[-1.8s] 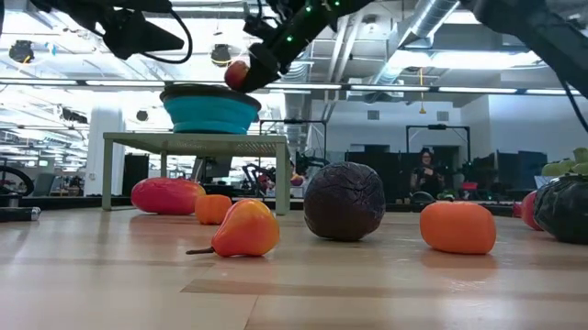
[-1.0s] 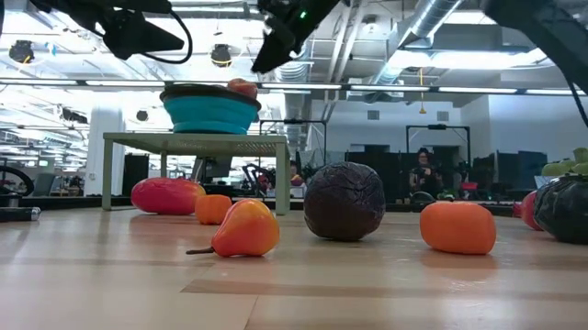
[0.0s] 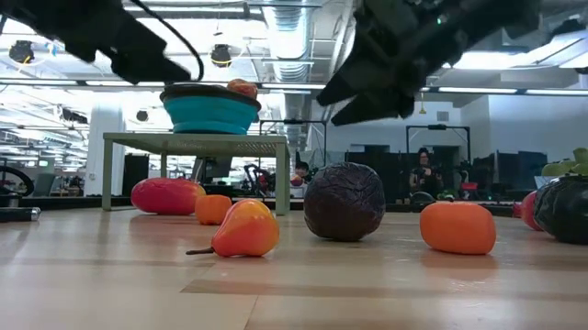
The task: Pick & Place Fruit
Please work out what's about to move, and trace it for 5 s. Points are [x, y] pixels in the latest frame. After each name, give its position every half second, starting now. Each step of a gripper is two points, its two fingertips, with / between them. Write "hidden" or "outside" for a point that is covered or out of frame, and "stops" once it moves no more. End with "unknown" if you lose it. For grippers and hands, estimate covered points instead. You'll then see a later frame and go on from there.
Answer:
small orange: [213, 209] [213, 209] [213, 209] [214, 209] [214, 187] [199, 78] [186, 60] hidden hidden hidden hidden
robot's left gripper: [190, 77]/[167, 49] [177, 122]/[146, 96] [198, 179]/[184, 174] [216, 213]/[220, 215] [223, 210]/[225, 212] [210, 51]/[204, 36] [186, 45]/[194, 44] [181, 98]/[193, 97] [188, 37]/[190, 20] [189, 45]/[175, 29] [203, 63]/[189, 51]
robot's right gripper: [316, 102]/[330, 122] [300, 122]/[320, 142] [294, 116]/[312, 141] [283, 93]/[301, 121] [278, 83]/[296, 114] [279, 75]/[298, 113] [272, 43]/[290, 90] [271, 37]/[289, 86] [291, 52]/[308, 96] [515, 73]/[496, 102] outside

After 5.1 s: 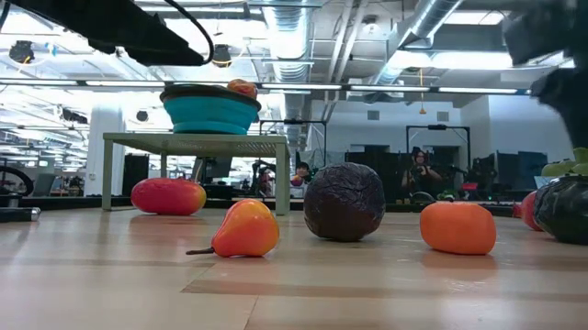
dark mangosteen with green cap: [574, 202] [571, 202] [445, 122] [253, 21] [245, 61] [229, 76] hidden hidden hidden hidden hidden
wrinkled dark purple fruit: [345, 202] [345, 202] [345, 202] [345, 202] [345, 202] [345, 202] [345, 202] [345, 202] [345, 202] [350, 202] [359, 202]
robot's left gripper: [203, 62]/[189, 49] [205, 61]/[193, 47] [173, 18]/outside [118, 68]/[93, 28] [138, 67]/[128, 37] [140, 66]/[131, 36] [140, 65]/[131, 35] [149, 57]/[126, 32] [247, 98]/[208, 80] [354, 181]/[323, 178] [373, 205]/[324, 209]
robot's right gripper: outside outside/[521, 219] [466, 173]/[441, 173] outside/[233, 9] [225, 45]/[232, 57] [217, 70]/[227, 83] [216, 41]/[229, 60] outside/[291, 0] [412, 104]/[426, 128] [398, 113]/[431, 156] [379, 77]/[410, 135]

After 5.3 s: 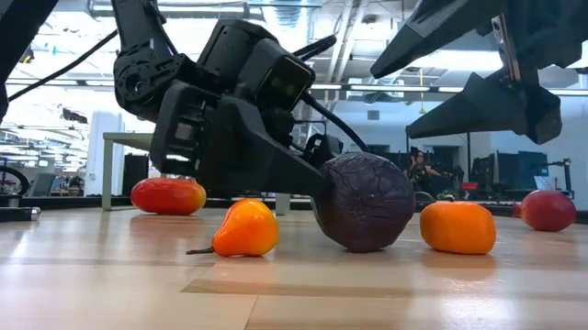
wrinkled dark purple fruit: [364, 202] [368, 201] [374, 193] [331, 126] [271, 86] [221, 88] [213, 92] stops
red pomegranate: [547, 211] [547, 211] [547, 211] [547, 211] [547, 211] [547, 211] [547, 211] [547, 211] [547, 211] [547, 211] [426, 139]
robot's left gripper: [375, 197]/[323, 189] [377, 217]/[358, 188] [391, 205]/[386, 169] [380, 165]/[371, 141] [228, 8]/outside [210, 66]/[222, 66] [209, 76]/[225, 77] [219, 33]/[216, 21] [229, 69]/[221, 58] [228, 64]/[219, 49] [227, 54]/[208, 33]
robot's right gripper: [377, 74]/[408, 133] [366, 81]/[398, 135] [368, 82]/[399, 135] [399, 62]/[427, 129] [375, 77]/[405, 129] [319, 67]/[351, 112] [309, 68]/[341, 110] [464, 86]/[466, 107] [534, 188]/[531, 185] [548, 223]/[533, 216] [445, 186]/[447, 190]

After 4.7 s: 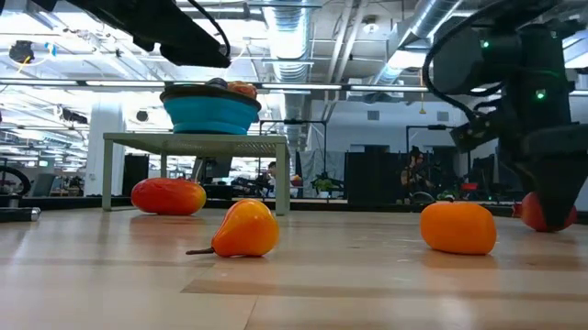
red pomegranate: [547, 211] [345, 91] [260, 102] hidden hidden hidden hidden [230, 56] [171, 32] hidden [176, 93]
robot's left gripper: [228, 64]/[219, 49] [247, 24]/outside [255, 86]/[256, 45] [242, 112]/[255, 80] [252, 95]/[260, 72] [248, 103]/[257, 74] [250, 99]/[257, 76] [249, 86]/[253, 66] [168, 30]/[172, 17] [174, 94]/[186, 93] [173, 79]/[190, 72]
robot's right gripper: [551, 232]/[538, 224] [327, 86]/[335, 109] [240, 109]/[262, 103] [229, 100]/[251, 88] [226, 95]/[248, 84] [226, 94]/[248, 83] [224, 91]/[248, 81] [232, 77]/[261, 60] [317, 103]/[350, 90] [308, 108]/[343, 98] [308, 108]/[343, 98]

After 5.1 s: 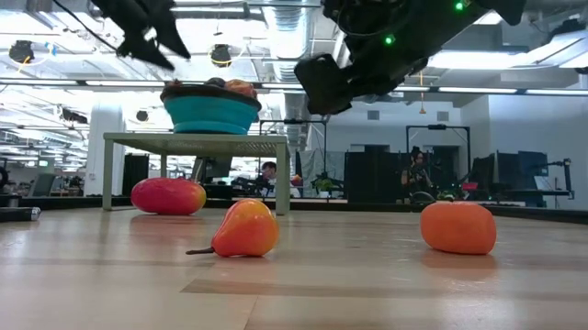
orange tangerine: [458, 227] [458, 227] [458, 227] [369, 172] [230, 80] [187, 71] [179, 84] [178, 86] [177, 87] [176, 88] hidden
robot's left gripper: [174, 69]/[189, 60] [166, 35]/[150, 3] [132, 71]/[105, 31] [94, 125]/[68, 92] [125, 140]/[108, 103] [139, 121]/[123, 82] [141, 116]/[125, 74] [142, 114]/[125, 73] [133, 77]/[85, 35] [129, 83]/[55, 51] [235, 160]/[130, 131]
robot's right gripper: [309, 109]/[342, 97] [458, 148]/[417, 153] [468, 231]/[423, 228] [414, 229]/[404, 229] [207, 15]/[215, 26] [170, 66]/[183, 73] [168, 74]/[183, 82] [170, 47]/[187, 57] outside/[226, 6] outside [420, 19]/[438, 32]

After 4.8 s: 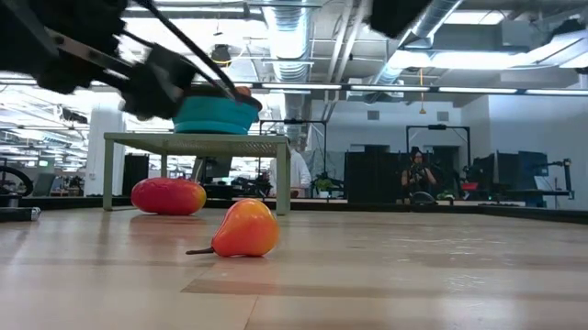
red-yellow pear: [245, 229] [245, 229] [197, 218] [222, 214] [253, 211] [256, 210] [254, 210] [254, 210] [254, 210] [247, 120] [208, 30]
robot's left gripper: [167, 109]/[59, 66] [280, 197]/[204, 184] [278, 237]/[220, 236] [233, 121]/[192, 99] [224, 166]/[182, 164] [249, 190]/[246, 195] [263, 185]/[267, 186] [267, 201]/[272, 204] [260, 208]/[263, 210] [261, 83]/[259, 73] [207, 44]/[211, 44]
robot's right gripper: [374, 28]/[385, 35] [479, 25]/[508, 48] [424, 50]/[457, 76] [394, 46]/[428, 73] [318, 71]/[347, 86] [436, 63]/[462, 79] [408, 74]/[433, 87] [409, 73]/[435, 86] [409, 73]/[435, 86] [397, 77]/[423, 88] [337, 107]/[360, 110]

